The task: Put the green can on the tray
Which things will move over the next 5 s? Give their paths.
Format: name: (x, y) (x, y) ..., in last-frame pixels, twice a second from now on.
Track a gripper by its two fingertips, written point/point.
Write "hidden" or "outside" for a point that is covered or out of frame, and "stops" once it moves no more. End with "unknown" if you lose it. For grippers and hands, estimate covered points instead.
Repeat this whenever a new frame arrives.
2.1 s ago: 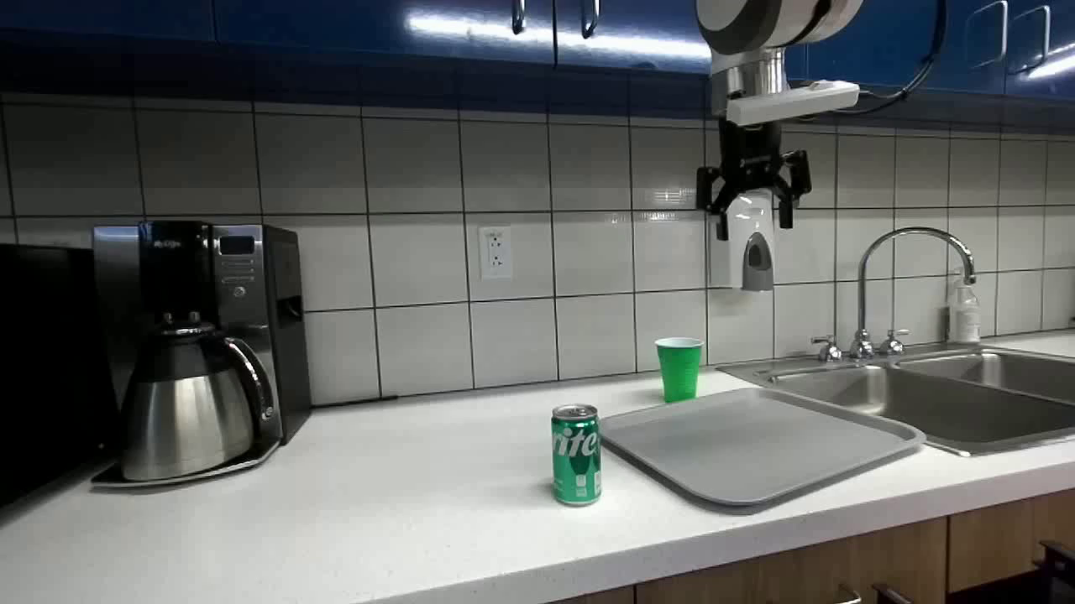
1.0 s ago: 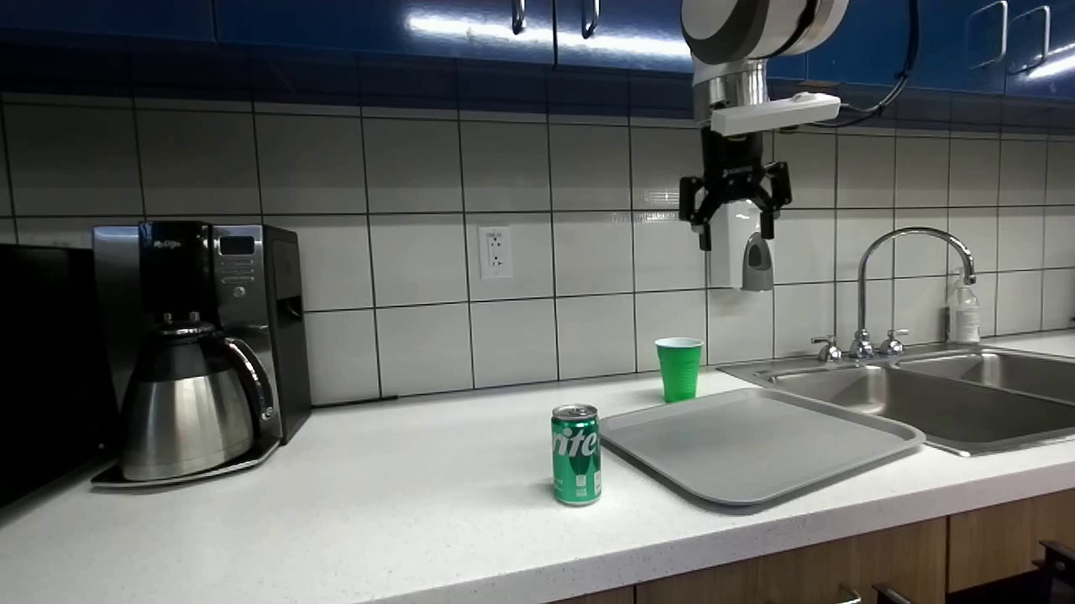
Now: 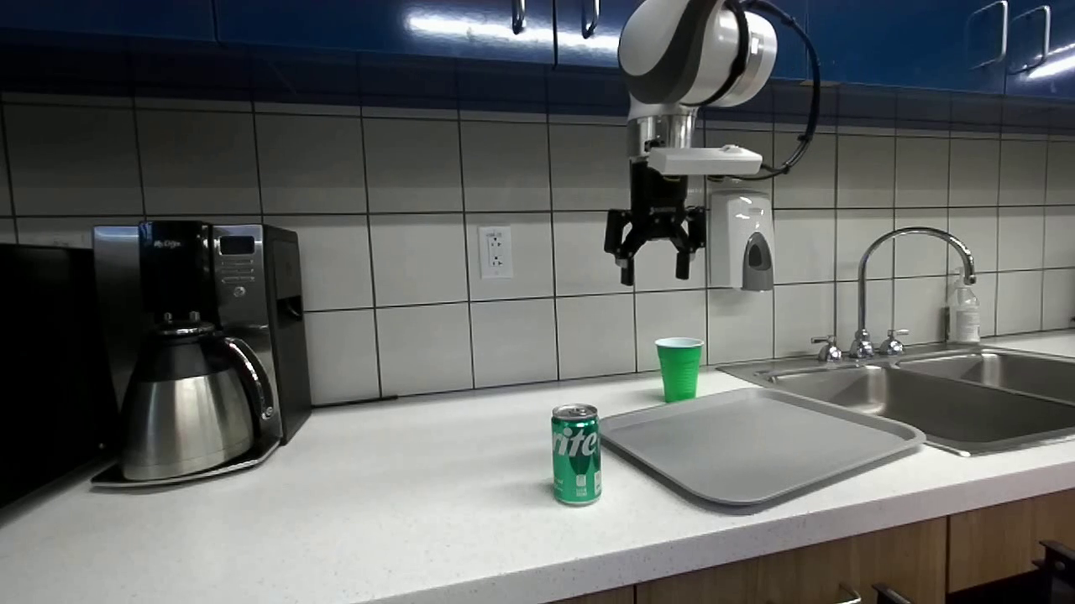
gripper: (678, 278)/(630, 285) (633, 292)/(588, 297) (598, 316)/(557, 323) (582, 342)/(548, 351) (566, 365)/(537, 374) (566, 386)/(539, 397) (581, 408)/(556, 421) (594, 427)/(571, 442) (604, 430)/(583, 448) (602, 432)/(584, 452) (596, 442)/(583, 457)

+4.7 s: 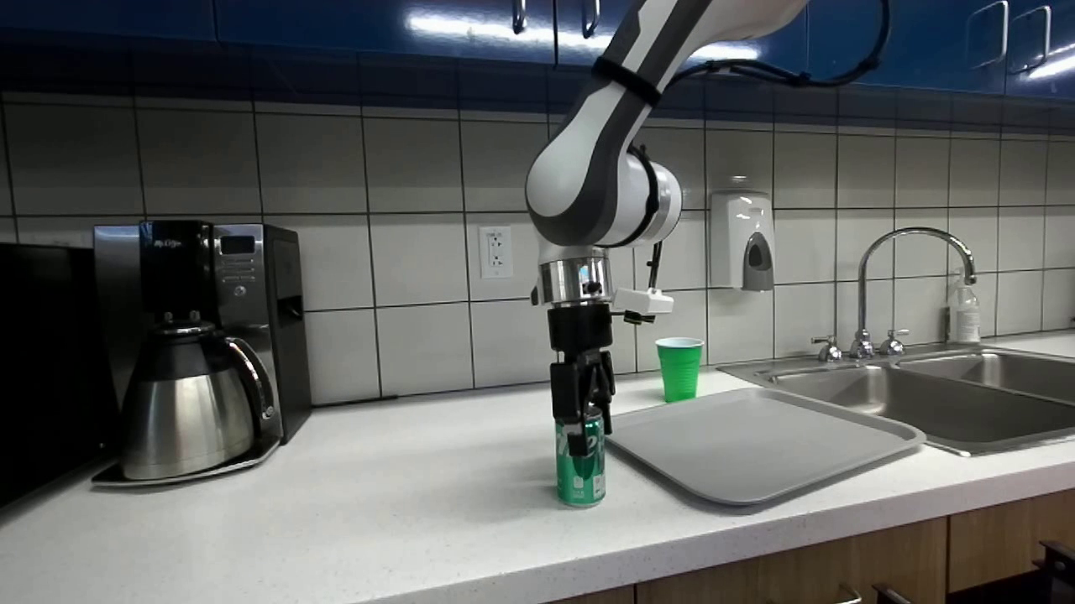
green Sprite can: (580, 456) (579, 446) (576, 419) (582, 395) (614, 384) (654, 387) (682, 397) (693, 404) (695, 410) stops
gripper: (601, 433)/(583, 453) (594, 442)/(581, 456) (590, 427)/(577, 440) (592, 390)/(578, 401) (627, 382)/(611, 393) (669, 385)/(654, 396) (696, 393)/(680, 403) (708, 399)/(692, 409) (715, 392)/(691, 407) (716, 371)/(690, 385) (709, 338)/(682, 351)

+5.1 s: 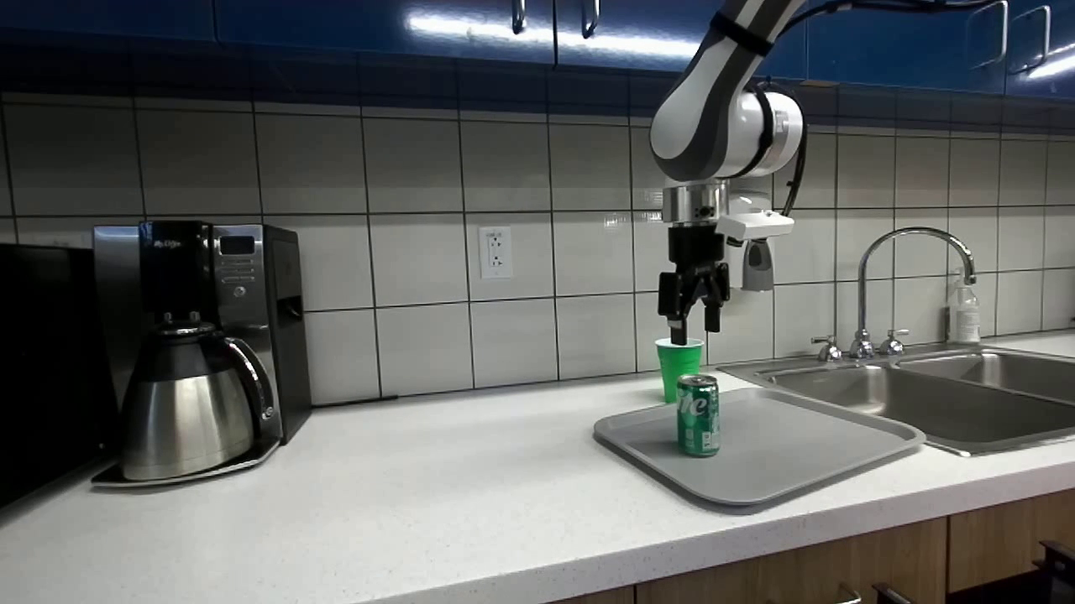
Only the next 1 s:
gripper: (710, 332)/(682, 345) (720, 307)/(690, 319) (733, 281)/(699, 293)

